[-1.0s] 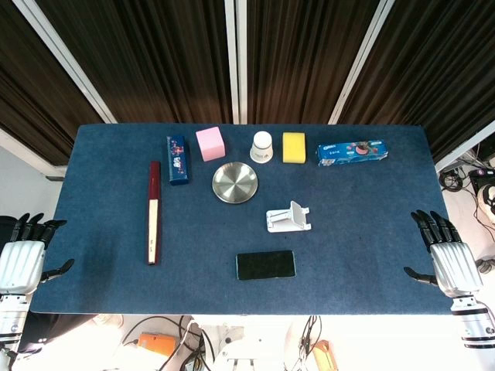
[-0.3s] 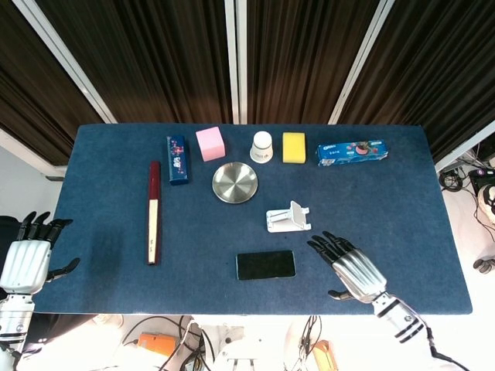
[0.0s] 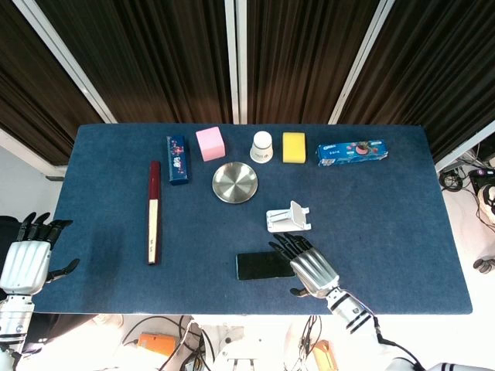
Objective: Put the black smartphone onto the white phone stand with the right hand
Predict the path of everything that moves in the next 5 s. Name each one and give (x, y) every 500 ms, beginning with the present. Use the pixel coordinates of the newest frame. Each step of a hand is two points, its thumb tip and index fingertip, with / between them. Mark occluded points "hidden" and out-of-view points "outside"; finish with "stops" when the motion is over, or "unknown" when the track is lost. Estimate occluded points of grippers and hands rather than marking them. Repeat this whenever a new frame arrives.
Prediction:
black smartphone: (266, 265) (266, 265) (266, 265) (266, 266) (264, 268) (261, 265) (260, 263) (276, 244) (299, 215) (296, 201) (293, 202)
right robot hand: (291, 291)/(269, 243) (272, 285)/(253, 247) (264, 283)/(248, 246) (261, 282)/(248, 250) (260, 283)/(246, 252) (258, 280)/(242, 250) (258, 276)/(241, 248) (272, 260)/(258, 228) (295, 233)/(286, 196) (293, 219)/(287, 183) (290, 220)/(284, 184)

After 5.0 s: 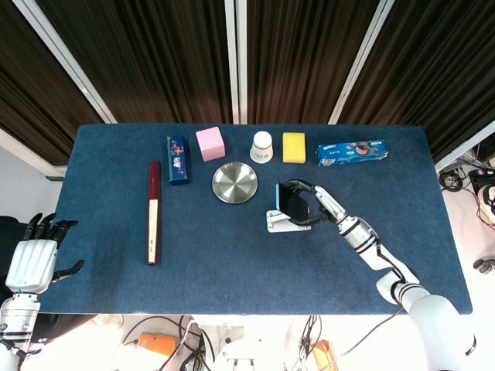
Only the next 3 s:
right robot hand: (290, 220)/(284, 184) (290, 223)/(282, 188) (290, 226)/(282, 191) (291, 229)/(282, 193) (298, 227)/(289, 186) (332, 230)/(331, 178) (393, 247)/(409, 193)

